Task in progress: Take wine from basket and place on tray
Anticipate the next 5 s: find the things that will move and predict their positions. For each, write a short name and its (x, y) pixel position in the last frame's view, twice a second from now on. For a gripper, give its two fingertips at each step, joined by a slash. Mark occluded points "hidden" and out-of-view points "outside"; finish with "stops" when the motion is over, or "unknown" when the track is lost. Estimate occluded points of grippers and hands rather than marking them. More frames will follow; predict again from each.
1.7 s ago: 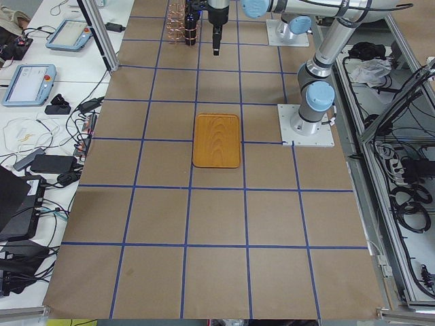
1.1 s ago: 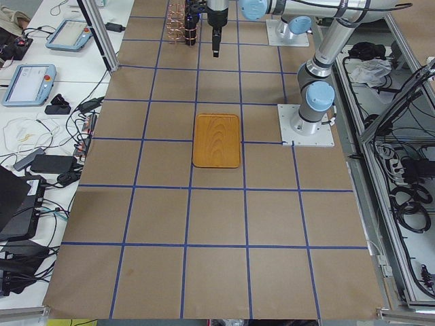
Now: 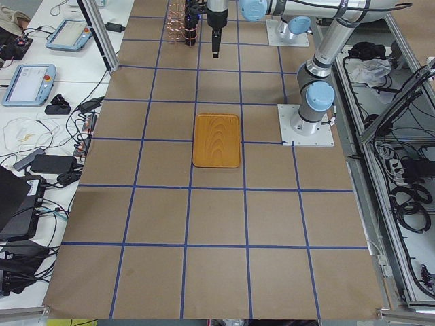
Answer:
dark wine bottle: (192, 20) (192, 20) (192, 20) (192, 20) (192, 20) (192, 17) (192, 9) (199, 6) (214, 9) (226, 17) (224, 37)
robot's right gripper: outside outside outside outside outside outside outside outside outside outside (223, 18)/(224, 14)

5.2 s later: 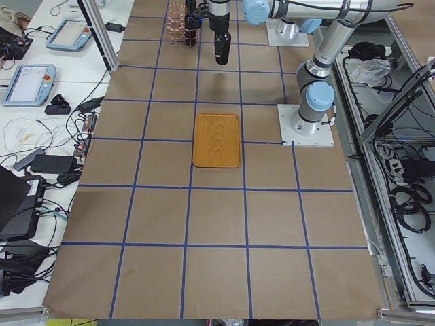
dark wine bottle: (223, 46) (230, 54) (235, 58) stops
robot's left gripper: (219, 61)/(220, 49) (219, 62)/(220, 49) (219, 63)/(220, 51) (220, 63)/(221, 50) (220, 62)/(221, 49) (219, 63)/(220, 50) (220, 54)/(221, 41) (231, 40)/(233, 28) (233, 37)/(235, 25) (231, 46)/(234, 34) (233, 46)/(236, 35)
robot's right gripper: (224, 27)/(225, 23) (230, 36)/(231, 32) (235, 41)/(236, 37) (236, 42)/(236, 38) (234, 43)/(236, 33) (223, 28)/(224, 17) (213, 0)/outside outside stops

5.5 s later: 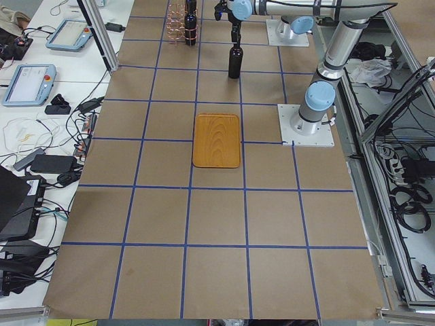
dark wine bottle: (235, 59) (235, 59) (227, 66) (213, 78) (205, 93) (211, 113) (215, 122) (217, 124) stops
robot's left gripper: (236, 47)/(238, 37) (237, 46)/(238, 41) (234, 44)/(235, 40) (215, 52)/(216, 47) (204, 79)/(205, 75) (209, 104)/(211, 98) (215, 111)/(216, 105) (215, 112)/(216, 106) (215, 107)/(219, 92) (219, 82)/(220, 67) (220, 58)/(221, 45)

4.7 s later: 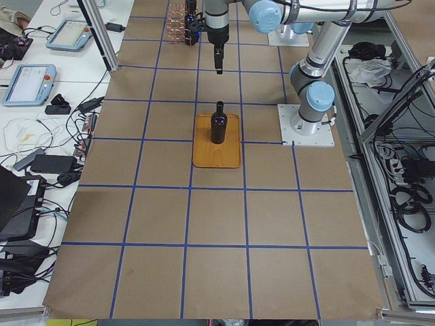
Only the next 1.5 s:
robot's left gripper: (220, 73)/(221, 59) (220, 53)/(221, 40) (222, 48)/(224, 35) (222, 47)/(224, 34)

